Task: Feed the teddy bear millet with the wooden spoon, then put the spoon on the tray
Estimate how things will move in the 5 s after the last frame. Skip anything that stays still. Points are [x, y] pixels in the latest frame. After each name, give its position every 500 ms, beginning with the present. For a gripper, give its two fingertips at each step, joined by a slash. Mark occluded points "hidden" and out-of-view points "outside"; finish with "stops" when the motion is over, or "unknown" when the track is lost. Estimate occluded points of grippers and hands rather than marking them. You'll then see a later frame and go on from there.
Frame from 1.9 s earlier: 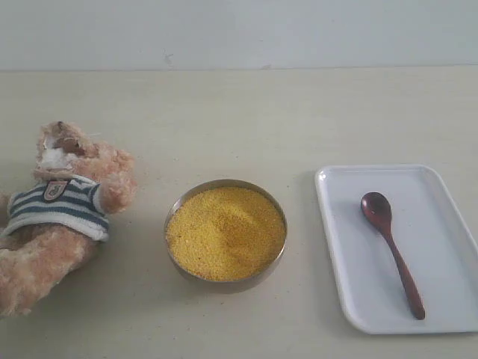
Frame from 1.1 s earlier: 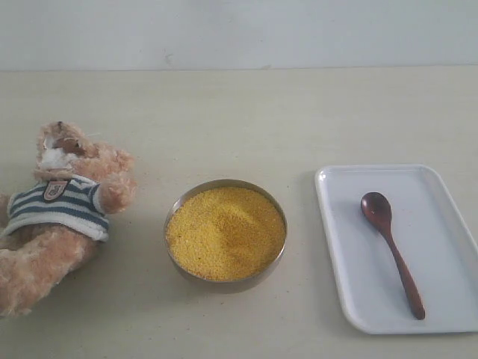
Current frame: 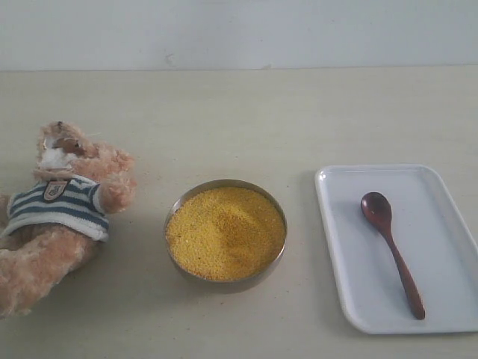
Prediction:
teddy bear in striped shirt: [64, 214] [64, 214] [55, 217] [61, 215] [62, 216] [63, 217] [69, 213] [89, 193] [94, 202] stops
robot's left gripper: outside [1, 193]/[71, 187] [23, 248]/[91, 240] outside/[72, 234] [33, 262]/[101, 248] [23, 260]/[96, 258] [42, 258]/[75, 259] [54, 229]/[76, 250] [48, 234]/[64, 262] stops
robot's right gripper: outside outside outside outside outside outside outside outside outside [441, 182]/outside [379, 254]/[418, 244]

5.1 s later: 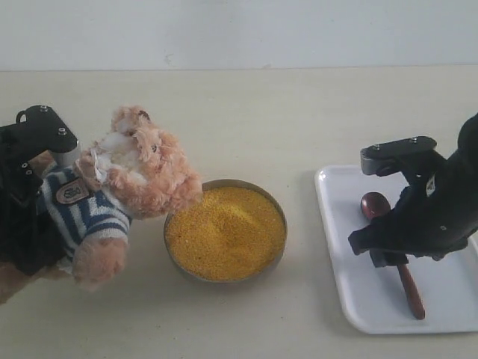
teddy bear in striped shirt: [96, 203] [91, 202] [83, 198] [79, 193] [75, 188] [72, 185] [72, 185] [72, 185] [72, 188] [72, 192] [78, 200]
dark wooden spoon: [394, 253] [385, 222] [361, 181] [331, 193] [302, 204] [281, 215] [275, 227] [266, 239] [265, 244] [265, 244] [211, 192]
robot's left gripper: [47, 234]/[64, 261] [48, 233]/[65, 261] [3, 225]/[25, 252] outside/[23, 250] [2, 220]/[25, 246] [4, 220]/[27, 246] [5, 221]/[28, 246] [5, 221]/[28, 246] [5, 221]/[28, 247] [2, 229]/[26, 255] [15, 238]/[38, 264]
robot's right gripper: [376, 260]/[414, 251] [393, 255]/[399, 253] [369, 168]/[372, 159] [295, 180]/[292, 173] [294, 193]/[289, 187] [279, 216]/[276, 208] [288, 241]/[287, 233] [271, 248]/[271, 240] [280, 257]/[283, 250] [267, 260]/[271, 254] [211, 207]/[217, 202]

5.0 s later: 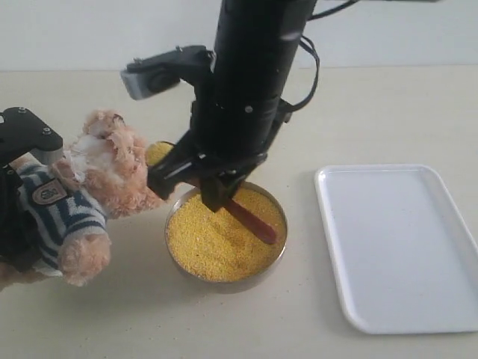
teddy bear in striped shirt: [78, 200] [81, 202] [81, 202] [81, 202] [81, 202] [73, 191] [65, 180] [64, 178] [66, 178] [70, 198] [75, 206]
dark wooden spoon: [211, 192] [144, 161] [164, 151] [152, 138] [140, 130] [265, 167] [389, 204] [416, 250] [400, 254] stops
robot's left gripper: [15, 238]/[38, 264] [19, 240]/[41, 265] [19, 240]/[41, 265] [19, 240]/[41, 265] [19, 239]/[41, 264] [23, 230]/[50, 251] [25, 210]/[60, 222] [31, 211]/[66, 221] [37, 211]/[73, 219] [54, 232]/[89, 236] [54, 232]/[108, 234]
robot's right gripper: [211, 207]/[217, 202] [146, 176]/[152, 172] [171, 165]/[176, 160] [161, 144]/[164, 136] [147, 132]/[149, 125] [215, 98]/[220, 93] [389, 184]/[396, 182] [415, 247]/[421, 246] [392, 255]/[431, 251] [400, 188]/[455, 187] [408, 182]/[465, 180]

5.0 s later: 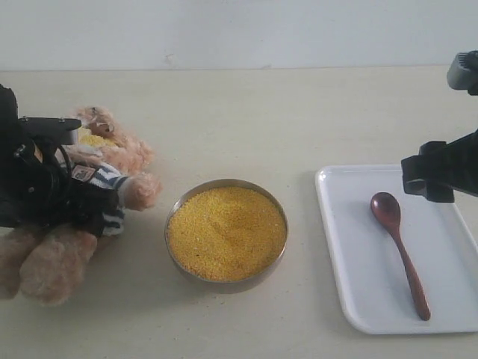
robot's left gripper: [54, 232]/[108, 234] [36, 158]/[52, 158] outside outside outside outside outside outside stops
robot's right gripper: [408, 182]/[465, 180] [437, 178]/[443, 178] outside outside outside outside outside outside outside outside outside

